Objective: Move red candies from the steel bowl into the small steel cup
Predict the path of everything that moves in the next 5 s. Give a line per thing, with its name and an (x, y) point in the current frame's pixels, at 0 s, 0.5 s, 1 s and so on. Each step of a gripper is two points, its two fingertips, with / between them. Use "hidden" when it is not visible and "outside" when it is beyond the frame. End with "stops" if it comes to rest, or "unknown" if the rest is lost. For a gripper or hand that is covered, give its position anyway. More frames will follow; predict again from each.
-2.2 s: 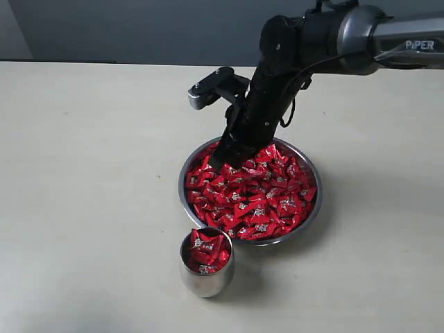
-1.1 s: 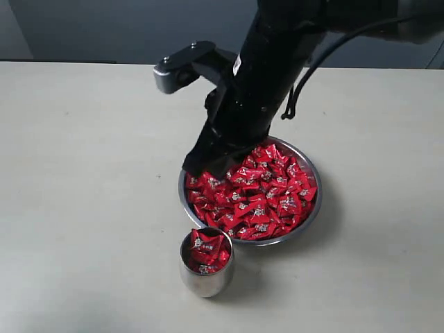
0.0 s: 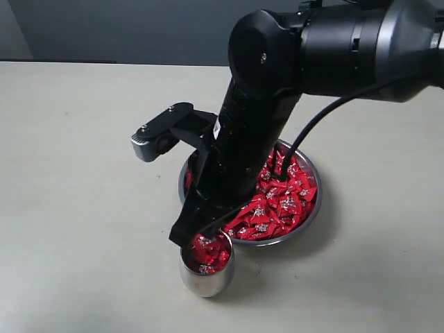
red wrapped candy: (207, 242) (207, 246) (203, 258) stops
robot's right gripper: (197, 237)/(197, 237) (198, 241)/(198, 241) (192, 252)/(207, 231) (221, 193)/(233, 175) (264, 146)/(268, 141) (259, 163)/(274, 154) (247, 171)/(262, 164) (247, 177)/(262, 171) (244, 177)/(259, 172) (248, 189)/(263, 184) (251, 187)/(260, 184)

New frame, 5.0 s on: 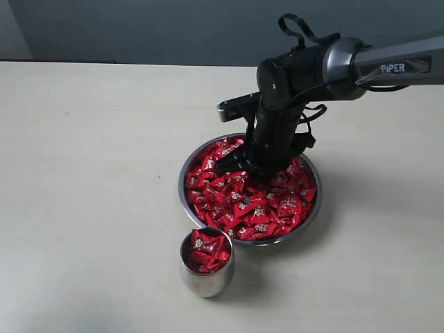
red wrapped candy: (256, 185) (263, 161) (271, 148) (262, 156) (234, 198) (205, 241) (205, 246) (204, 251) (203, 258) stops
robot's right gripper: (251, 187)/(260, 184) (259, 166)/(259, 166) (275, 154)/(276, 154) (261, 148)/(262, 148) (228, 206)/(228, 206) (200, 237)/(200, 237) (204, 249)/(204, 249) (201, 248)/(203, 246) (192, 258)/(211, 236) (233, 201)/(249, 181) (289, 150)/(307, 134)

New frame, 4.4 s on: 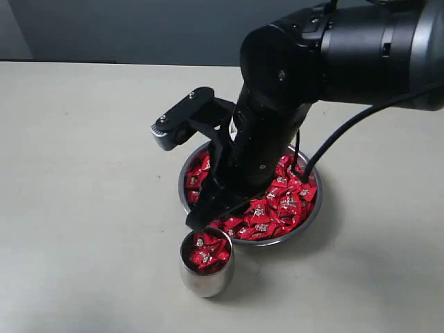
red wrapped candy: (289, 205) (289, 205) (289, 205) (289, 205) (289, 205) (289, 205) (289, 205) (288, 206) (286, 205) (283, 203) (279, 171)
robot's right gripper: (213, 222)/(230, 201) (274, 150)/(291, 132) (289, 178)/(309, 170) (275, 190)/(296, 184) (286, 193)/(307, 187) (277, 186)/(298, 185) (281, 189)/(302, 188) (282, 211)/(303, 211) (277, 207)/(298, 207) (285, 204)/(285, 204) (285, 169)/(285, 169)

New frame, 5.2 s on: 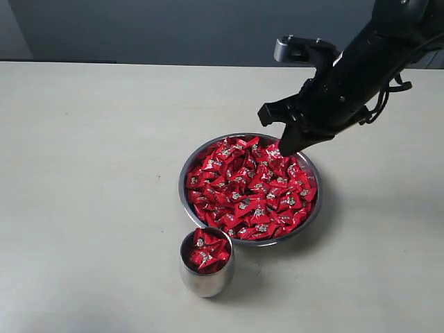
red wrapped candy: (277, 151) (243, 183) (210, 216) (200, 231) (198, 238) (196, 246) (194, 255) stops
robot's right gripper: (281, 153)/(281, 153) (223, 177)/(223, 177) (210, 209)/(210, 209) (200, 235)/(200, 235) (199, 237)/(199, 237) (197, 241)/(198, 241) (190, 243)/(209, 237) (218, 196)/(236, 186) (257, 169)/(275, 158) (258, 138)/(277, 127) (266, 149)/(284, 138)

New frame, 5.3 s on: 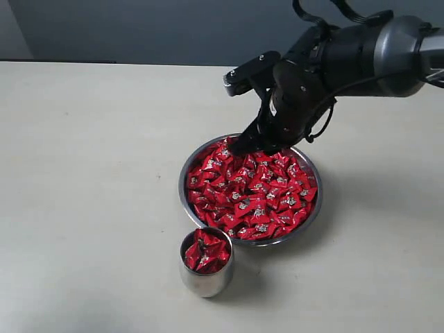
red wrapped candy: (231, 167) (231, 167) (231, 167) (231, 167) (231, 167) (231, 167) (231, 167) (232, 168) (237, 166) (250, 156) (279, 153)
robot's right gripper: (262, 152)/(280, 142) (223, 141)/(241, 134) (217, 164)/(232, 153) (213, 160)/(222, 147) (211, 168)/(219, 155) (207, 176)/(214, 162) (204, 169)/(211, 155) (206, 178)/(213, 165) (208, 176)/(212, 166) (221, 165)/(227, 156) (267, 161)/(277, 154)

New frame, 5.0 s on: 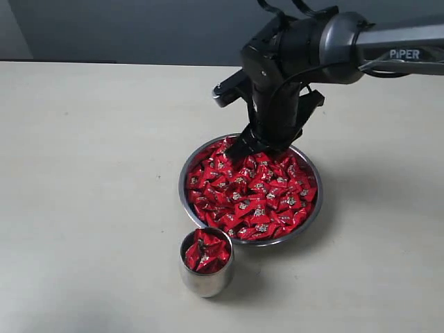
red wrapped candy: (279, 153) (279, 151) (282, 148) (245, 178) (228, 220) (223, 245) (220, 249) stops
robot's right gripper: (267, 161)/(277, 154) (268, 158)/(278, 152) (266, 155)/(278, 149) (222, 189)/(234, 184) (191, 222)/(204, 215) (197, 252)/(209, 244) (186, 255)/(198, 247) (186, 255)/(197, 247) (186, 255)/(197, 247) (185, 253)/(196, 245) (189, 246)/(200, 237)

